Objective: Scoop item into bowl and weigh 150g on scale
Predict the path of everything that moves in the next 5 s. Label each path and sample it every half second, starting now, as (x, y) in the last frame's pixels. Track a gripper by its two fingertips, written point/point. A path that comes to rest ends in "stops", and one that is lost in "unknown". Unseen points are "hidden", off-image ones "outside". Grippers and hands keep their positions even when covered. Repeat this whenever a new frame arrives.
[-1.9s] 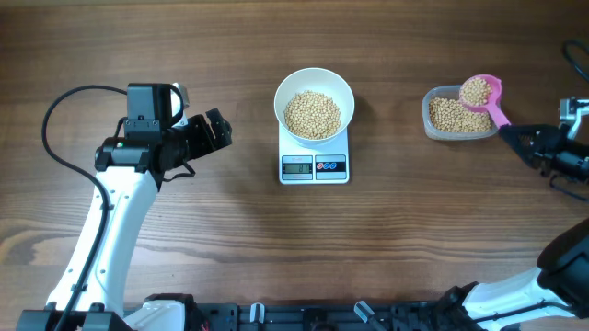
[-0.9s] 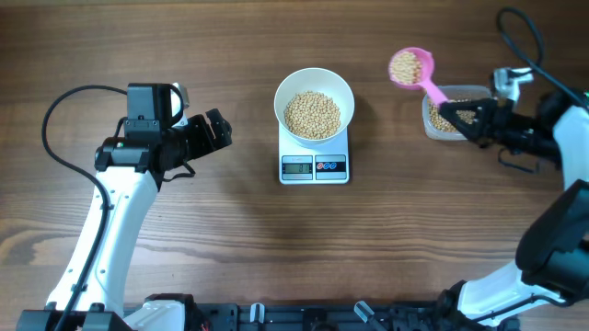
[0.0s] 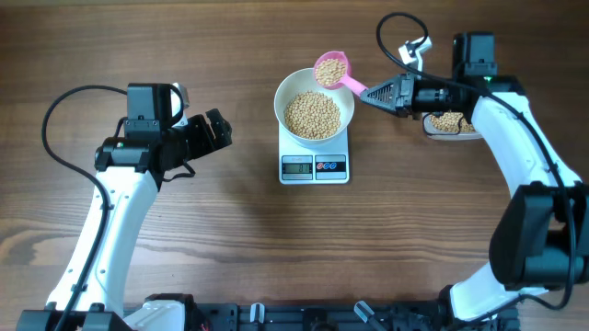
pink measuring scoop: (337, 74) (324, 75) (318, 83) (319, 85) (329, 72) (338, 66) (375, 57) (466, 74) (484, 107) (472, 115) (456, 114)
robot's right gripper: (364, 96)/(364, 97) (349, 99)/(349, 99) (338, 110)/(339, 110) (341, 114)/(342, 114) (352, 102)/(352, 102) (340, 111)/(341, 111) (399, 86)/(399, 86) (487, 109)/(487, 109) (488, 134)/(489, 134) (478, 135)/(478, 135) (459, 135)/(459, 135)

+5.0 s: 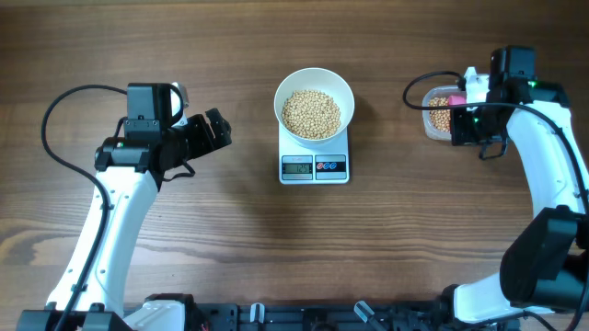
pink measuring scoop: (456, 114) (451, 116) (458, 117) (466, 112) (462, 104) (459, 97) (436, 86) (382, 75) (344, 76) (331, 90) (327, 96)
robot's right gripper: (459, 135)/(459, 135) (450, 135)/(450, 135) (464, 138)/(465, 138) (477, 132)/(477, 133) (492, 132)/(492, 132) (479, 133)/(479, 133) (465, 117)/(465, 118) (402, 97)/(402, 98) (367, 105)/(367, 105) (354, 115)/(354, 115) (349, 120)/(349, 119)

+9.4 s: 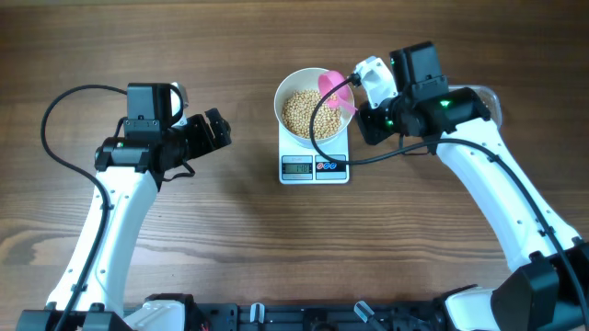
pink measuring scoop: (336, 90) (328, 90) (327, 89) (324, 91) (324, 91) (324, 90) (324, 89) (325, 92) (322, 93) (320, 86) (338, 67)
robot's right gripper: (357, 117)/(358, 116) (351, 116)/(351, 116) (355, 115)/(355, 114) (350, 117)/(351, 117) (350, 117)/(350, 117) (350, 116)/(350, 116) (349, 114)/(349, 113) (352, 117)/(353, 117) (347, 119)/(347, 119) (345, 110)/(346, 109) (349, 81)/(349, 81)

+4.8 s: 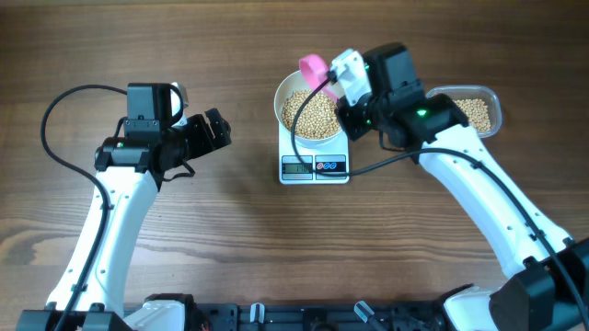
pink measuring scoop: (318, 76) (368, 54) (419, 31) (489, 26) (514, 66) (514, 65) (513, 66) (508, 69) (481, 73) (467, 82) (465, 95)
robot's right gripper: (341, 102)/(342, 102) (377, 57)/(378, 57) (406, 45)/(406, 45) (489, 79)/(490, 79) (507, 113)/(508, 113) (508, 112)/(508, 112) (508, 112)/(508, 112) (501, 110)/(501, 111) (480, 109)/(481, 109) (472, 112)/(473, 112) (473, 120)/(473, 120)

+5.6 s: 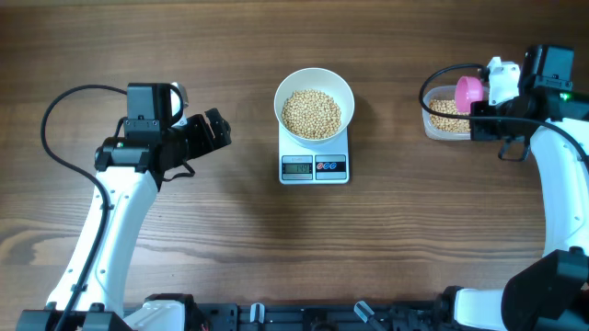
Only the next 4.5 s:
pink measuring scoop: (469, 98) (461, 100) (453, 106) (448, 110) (449, 115) (446, 115) (444, 113) (450, 111) (471, 114) (461, 111)
robot's right gripper: (478, 122)/(478, 122) (465, 124)/(465, 124) (463, 126)/(463, 126) (457, 130)/(457, 130) (456, 135)/(456, 135) (454, 138)/(454, 138) (451, 133)/(451, 134) (456, 132)/(456, 132) (485, 138)/(485, 139) (465, 130)/(465, 130)

